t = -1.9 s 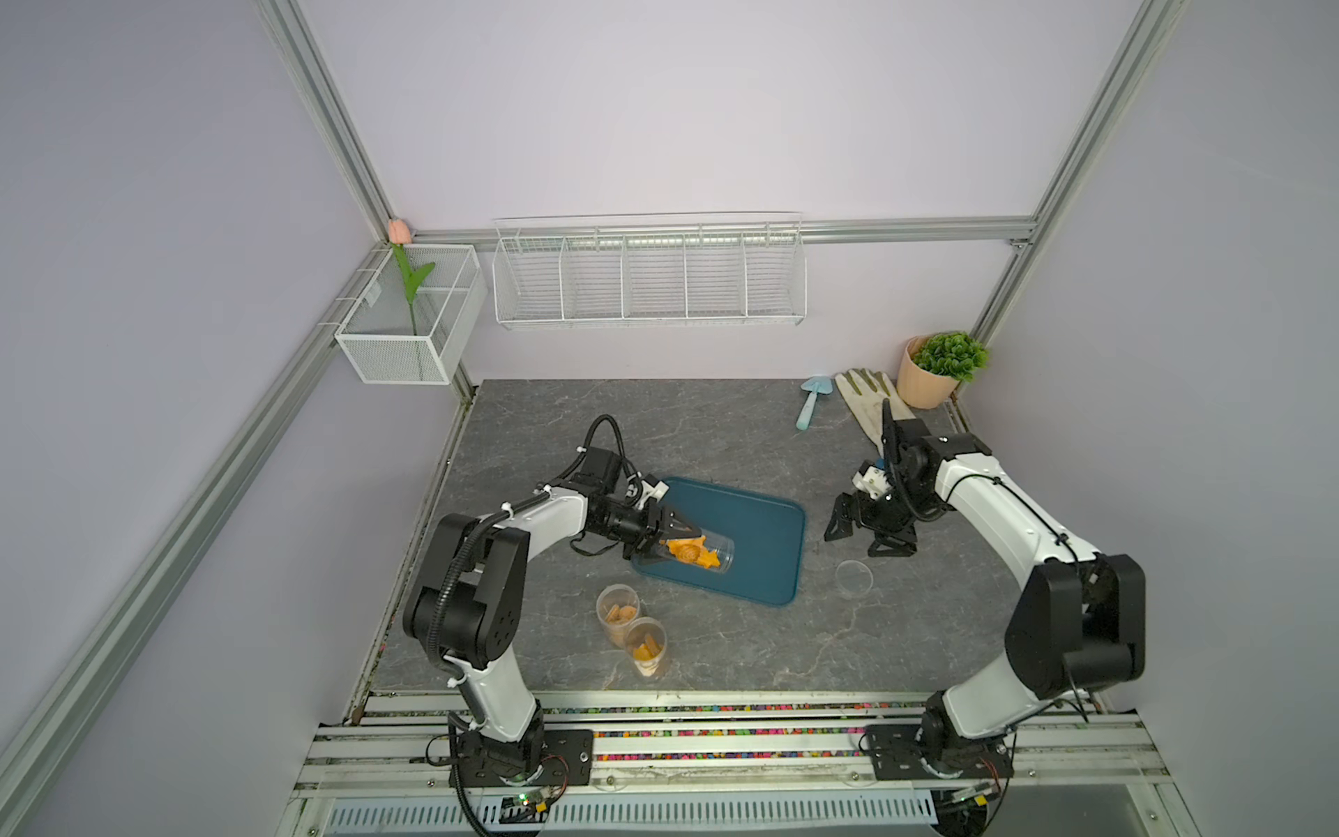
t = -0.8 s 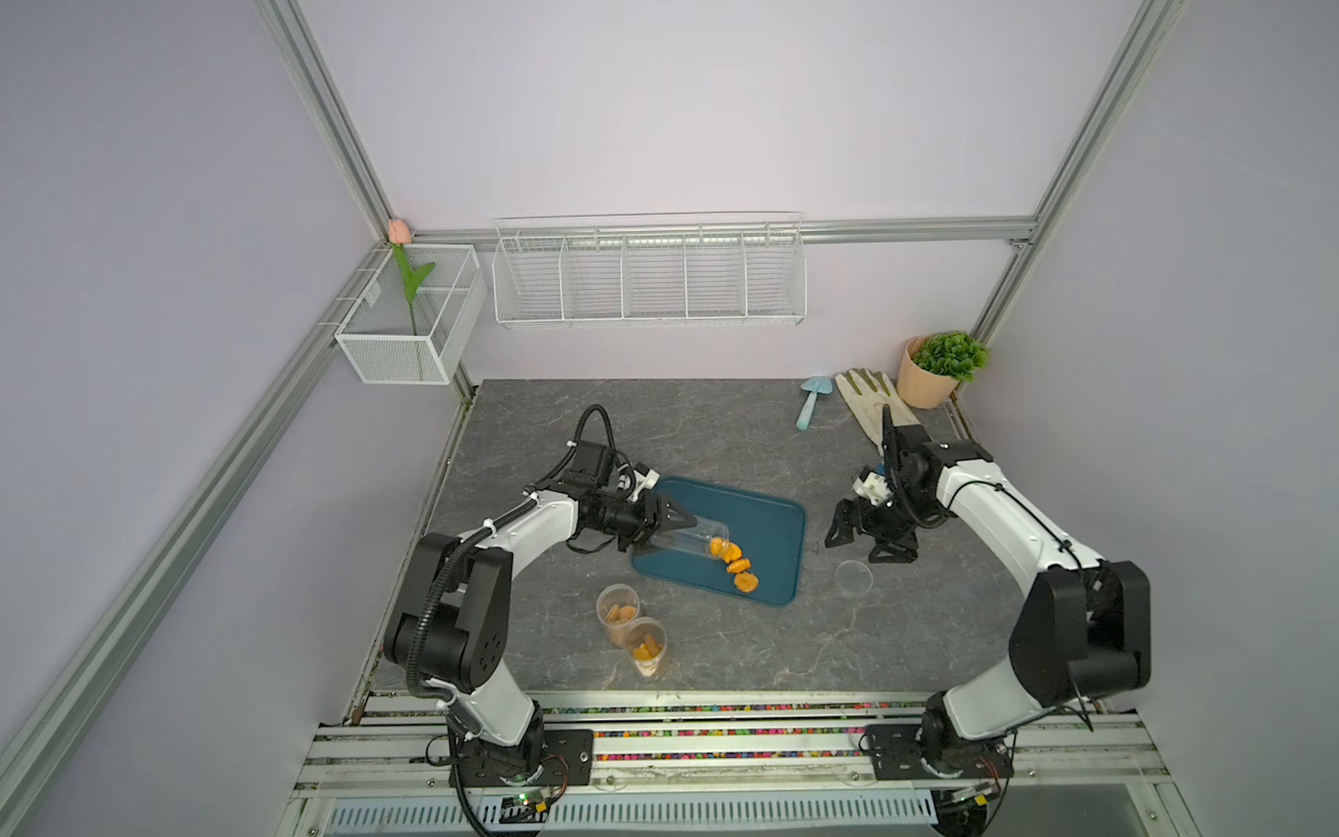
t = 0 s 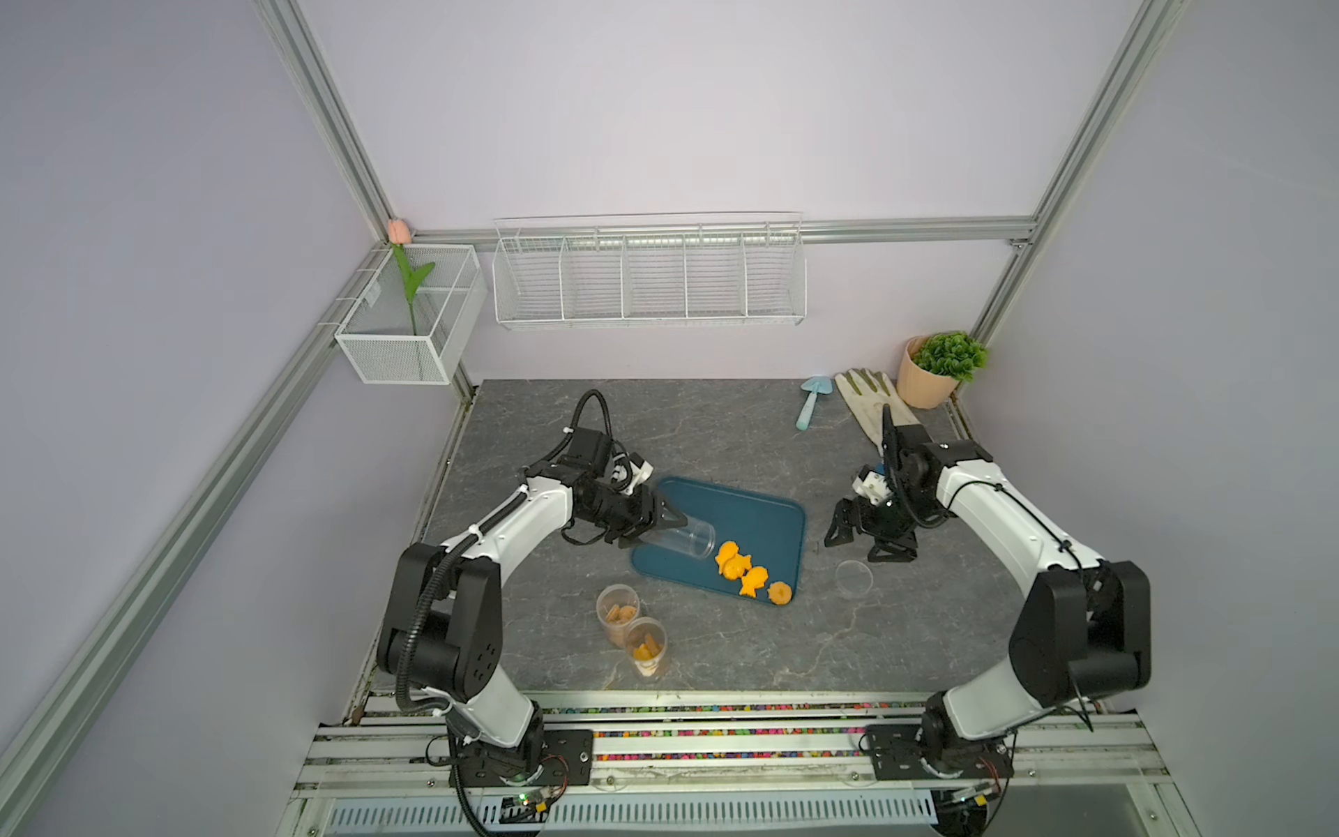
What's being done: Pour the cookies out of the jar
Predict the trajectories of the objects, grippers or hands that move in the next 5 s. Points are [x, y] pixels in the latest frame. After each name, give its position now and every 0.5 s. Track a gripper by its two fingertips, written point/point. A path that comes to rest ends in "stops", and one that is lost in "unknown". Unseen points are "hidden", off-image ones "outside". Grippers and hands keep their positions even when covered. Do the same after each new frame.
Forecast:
clear plastic jar: [682, 534] [688, 524] [695, 517] [696, 517] [698, 509] [703, 485] [712, 468] [722, 454] [729, 454] [734, 458] [736, 465]
robot's left gripper: [662, 537]/[685, 524] [668, 529]/[689, 514] [676, 524]/[694, 507] [677, 526]/[693, 509] [679, 526]/[694, 507] [691, 495]/[699, 474] [702, 480]/[706, 457] [721, 469]/[721, 446] [726, 467]/[723, 443] [729, 473]/[729, 449] [730, 482]/[730, 447]
robot's right gripper: [826, 544]/[868, 559] [821, 542]/[863, 557] [815, 527]/[854, 546] [812, 518]/[848, 538] [809, 510]/[843, 532] [797, 461]/[816, 487] [759, 452]/[773, 474] [745, 442]/[752, 465] [743, 446]/[749, 471] [742, 455]/[748, 478] [744, 462]/[751, 482]

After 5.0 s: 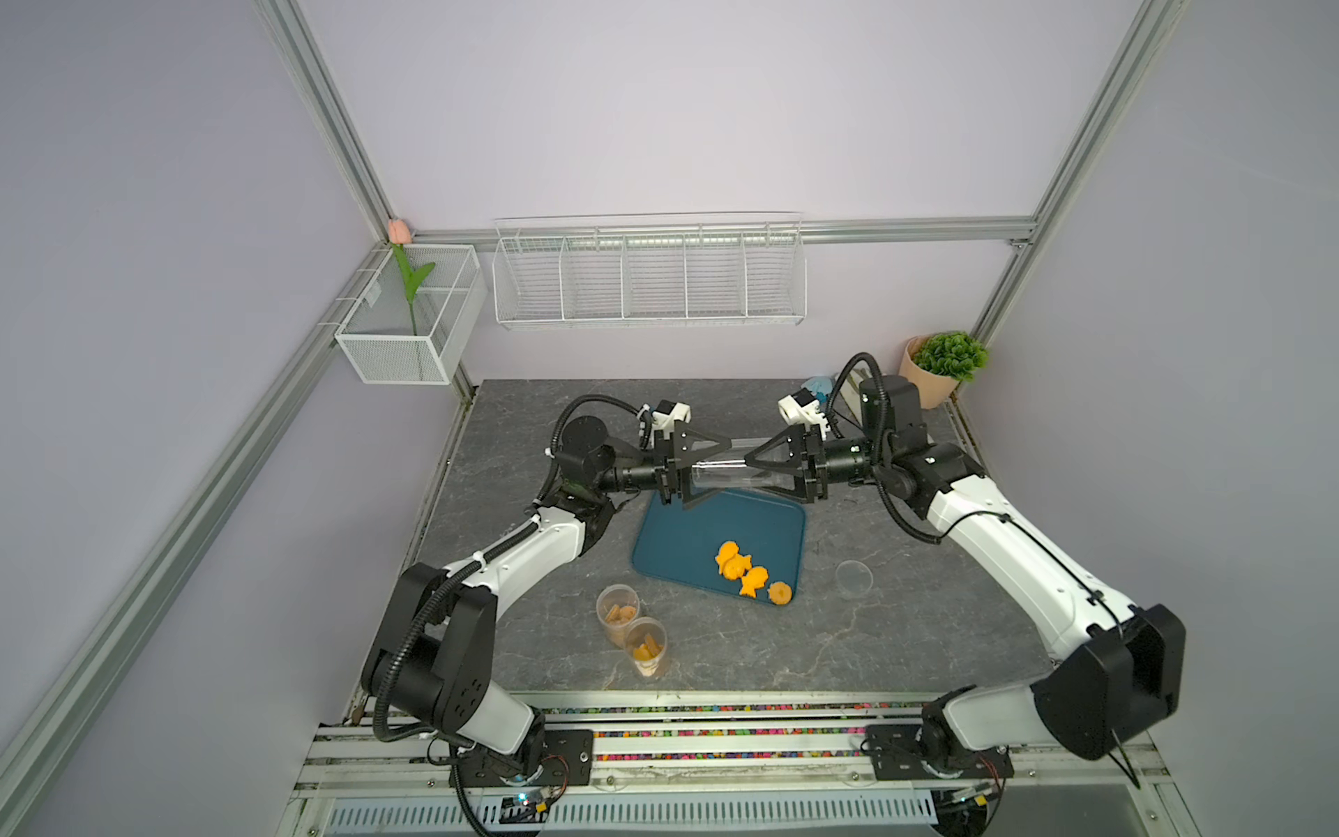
clear plastic jar: [736, 465] [768, 465] [798, 472] [825, 488] [851, 498] [856, 496] [858, 498] [858, 500] [856, 510] [850, 520] [842, 529]
robot's left gripper: [730, 482]/[730, 447] [707, 480]/[712, 444] [625, 489]/[655, 458] [598, 513]/[638, 484] stops
robot's right gripper: [744, 462]/[751, 482] [762, 464]/[769, 484] [798, 468]/[819, 486] [826, 489]/[860, 497] [842, 498]/[877, 498] [846, 497]/[881, 495] [847, 500]/[882, 497] [848, 500]/[884, 497] [846, 512]/[882, 508] [838, 519]/[874, 516] [828, 531]/[865, 529]

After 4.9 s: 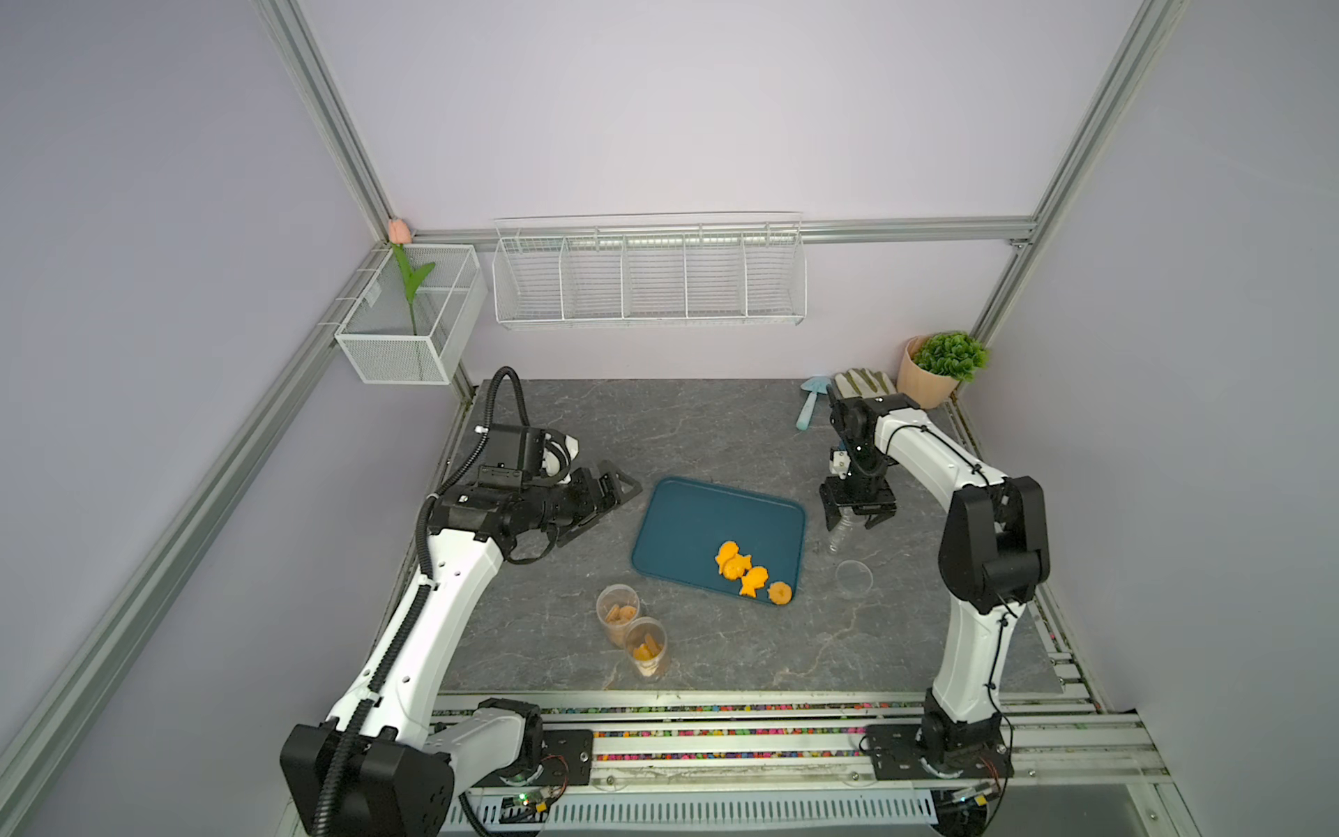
robot's left gripper: [598, 518]/[639, 488] [597, 522]/[638, 492] [597, 522]/[638, 492] [596, 520]/[636, 490] [591, 531]/[629, 497] [577, 541]/[613, 501] [552, 568]/[593, 530] [544, 578]/[588, 540] [534, 588]/[582, 551] [517, 601]/[568, 565] [505, 614]/[559, 578]
robot's right gripper: [830, 529]/[866, 526] [819, 533]/[855, 530] [813, 524]/[858, 521] [835, 469]/[885, 471] [812, 470]/[848, 483] [760, 517]/[797, 520] [732, 565]/[772, 560] [676, 620]/[717, 602] [625, 665]/[666, 631] stops

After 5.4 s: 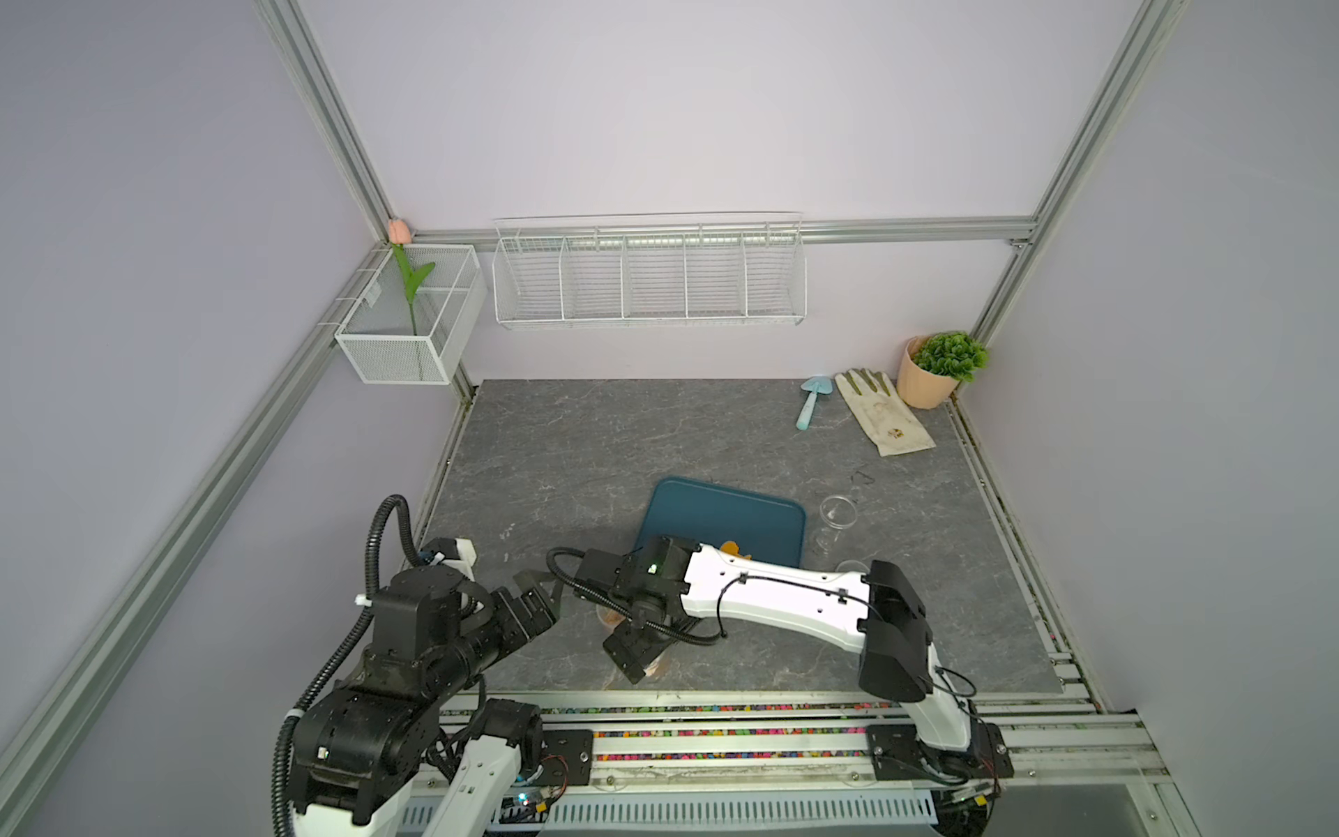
clear lidded jar with cookies: [649, 647] [653, 644] [658, 642] [668, 636] [684, 624] [731, 553] [752, 490] [744, 454] [738, 455] [734, 464] [730, 473]
robot's left gripper: [505, 614]/[559, 578] [506, 612]/[560, 575] [506, 613]/[560, 576] [505, 616]/[558, 580] [507, 610]/[558, 573] [571, 558]/[607, 521] [618, 507]/[633, 467] [669, 481]/[679, 441] [711, 477]/[719, 438] [721, 479]/[726, 441] [719, 484]/[722, 452]
robot's right gripper: [632, 666]/[678, 623] [650, 663]/[687, 630] [647, 662]/[682, 632] [649, 659]/[680, 632] [677, 644]/[708, 618] [732, 563]/[766, 554] [755, 497]/[781, 506] [750, 456]/[761, 473] [742, 460]/[748, 477] [736, 477]/[740, 493] [737, 479]/[741, 494]

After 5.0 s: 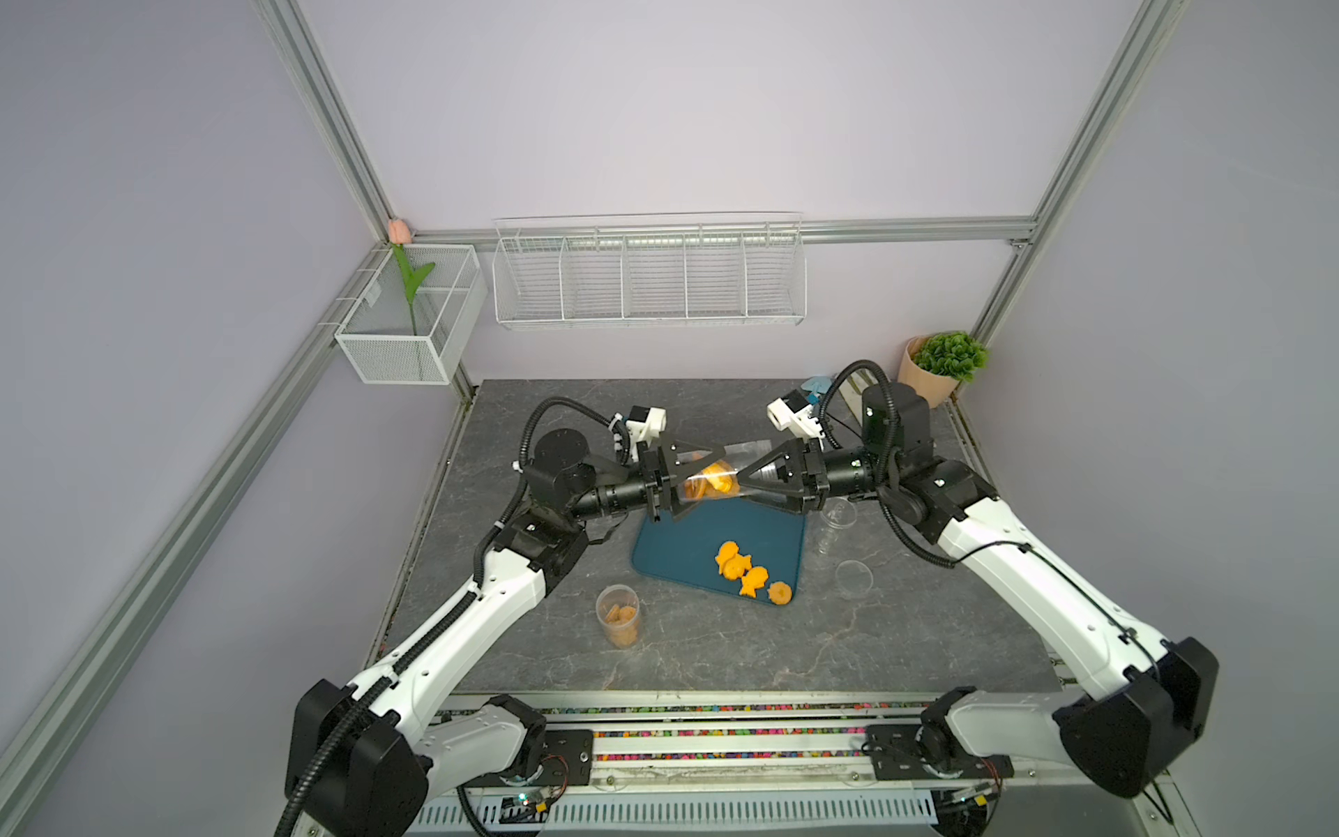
clear lidded jar with cookies: [730, 473] [729, 473] [726, 475] [725, 482] [728, 489] [725, 494] [723, 499] [721, 503] stops
robot's left gripper: [719, 484]/[722, 452] [719, 484]/[722, 456] [718, 486]/[720, 459] [717, 494]/[720, 468] [719, 497]/[721, 471] [716, 505]/[717, 481] [715, 509]/[717, 485] [714, 510]/[716, 486] [713, 510]/[714, 486] stops
robot's right gripper: [737, 479]/[741, 494] [738, 480]/[741, 494] [734, 476]/[741, 496] [745, 470]/[752, 491] [749, 462]/[748, 489] [766, 472]/[763, 498] [754, 489]/[753, 513] [756, 492]/[756, 511] [755, 498]/[754, 505] [752, 519]/[751, 502] [752, 548]/[751, 502]

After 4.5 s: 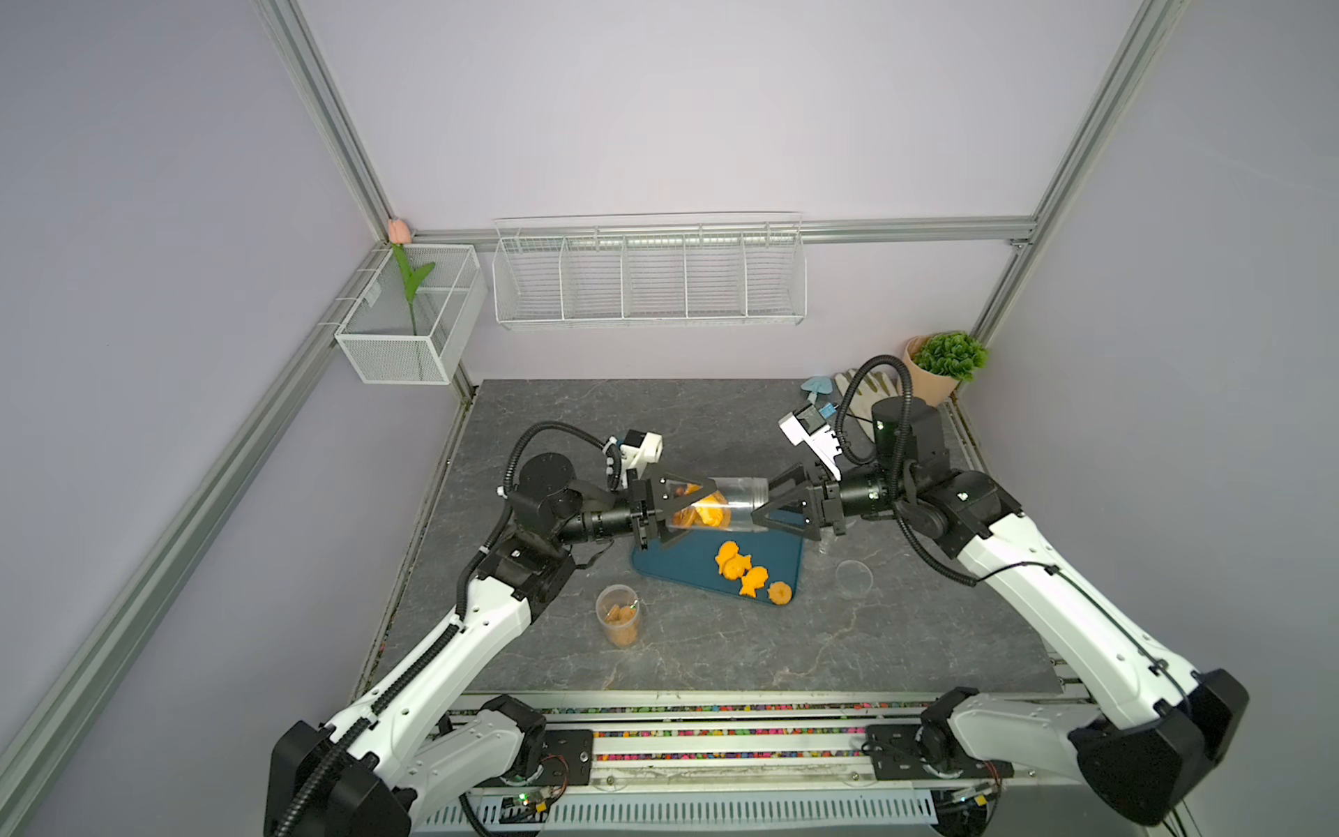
robot's right gripper: [752, 519]/[751, 502] [752, 548]/[751, 502] [756, 547]/[762, 486] [828, 460]/[862, 446] [772, 481]/[783, 508] [748, 484]/[756, 515] [751, 489]/[753, 517] [752, 496]/[751, 523] [753, 505]/[753, 524] [753, 509]/[757, 514] [757, 520]/[762, 499]

